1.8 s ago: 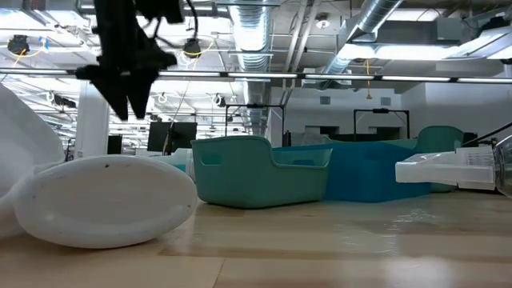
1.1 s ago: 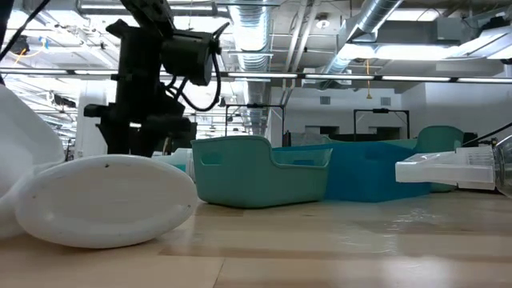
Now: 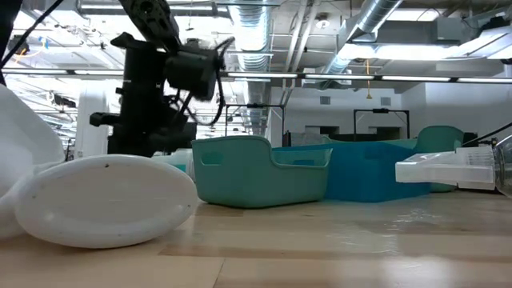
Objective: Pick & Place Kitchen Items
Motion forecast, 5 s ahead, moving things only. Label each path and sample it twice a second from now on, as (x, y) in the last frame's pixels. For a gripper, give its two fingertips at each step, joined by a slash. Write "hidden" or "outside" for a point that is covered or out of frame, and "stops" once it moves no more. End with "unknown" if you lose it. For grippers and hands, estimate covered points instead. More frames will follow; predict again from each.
robot's left gripper: (135, 181)/(135, 181) (209, 78)/(209, 77) outside outside outside stops

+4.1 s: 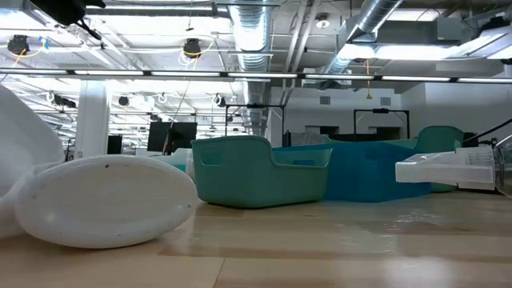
blue sponge: hidden hidden hidden hidden hidden hidden hidden (243, 50) (246, 80) (259, 105) (262, 119)
robot's right gripper: outside outside outside outside outside outside outside (269, 57)/(269, 57) (273, 68)/(273, 68) (280, 98)/(280, 98) (282, 107)/(282, 107)

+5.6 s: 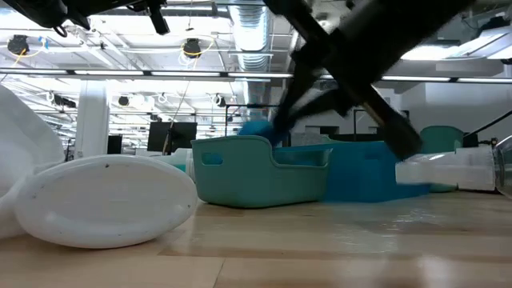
robot's left gripper: outside outside outside outside outside outside outside outside (181, 65)/(183, 53) (95, 125)/(100, 120) (87, 155)/(90, 148)
robot's right gripper: (277, 127)/(277, 127) (279, 126)/(279, 126) (268, 119)/(271, 123) (264, 118)/(275, 132) (262, 111)/(278, 132) (260, 49)/(271, 72) outside outside outside outside outside

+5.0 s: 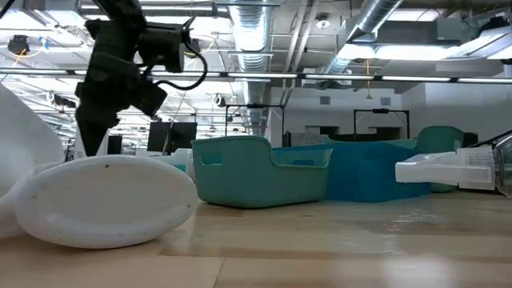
blue sponge: hidden hidden hidden hidden hidden hidden (171, 112) (206, 117) (241, 122) (261, 132) (261, 135)
robot's left gripper: (87, 155)/(90, 148) (82, 180)/(85, 174) (76, 191)/(78, 184) (84, 191)/(85, 188) (111, 184)/(111, 184) (129, 170)/(129, 170) (167, 119)/(167, 119) (219, 97)/(219, 97) (249, 111)/(249, 111) (245, 136)/(245, 136) (246, 136)/(246, 136)

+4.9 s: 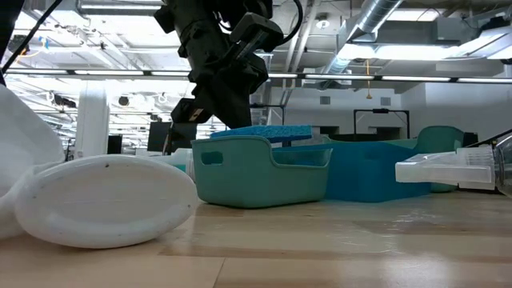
blue sponge: (261, 135) (261, 135) (264, 139) (263, 144) (262, 146) (260, 157) stops
robot's left gripper: (246, 136)/(246, 136) (246, 136)/(246, 136) (248, 141)/(248, 141) (246, 145)/(246, 145) (246, 146)/(246, 146) (244, 149)/(249, 144) (244, 145)/(252, 137) (270, 99)/(276, 88) (246, 43)/(251, 37) (211, 60)/(216, 56) (165, 127)/(172, 123)

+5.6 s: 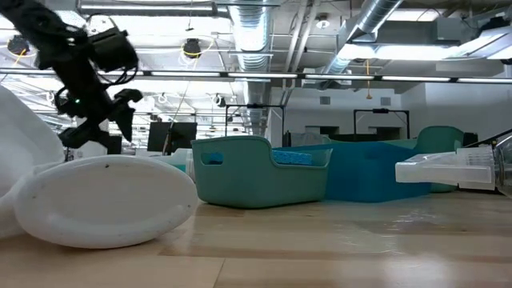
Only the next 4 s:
white spray bottle with blue trigger: (184, 166) (184, 166) (184, 166) (184, 166) (186, 166) (187, 165) (197, 161) (205, 152) (207, 139)
robot's left gripper: (119, 153)/(130, 141) (115, 159)/(122, 147) (113, 163)/(119, 152) (116, 171)/(122, 159) (118, 172)/(123, 161) (123, 163)/(123, 162) (138, 155)/(139, 153) (146, 122)/(147, 121) (159, 97)/(160, 96)

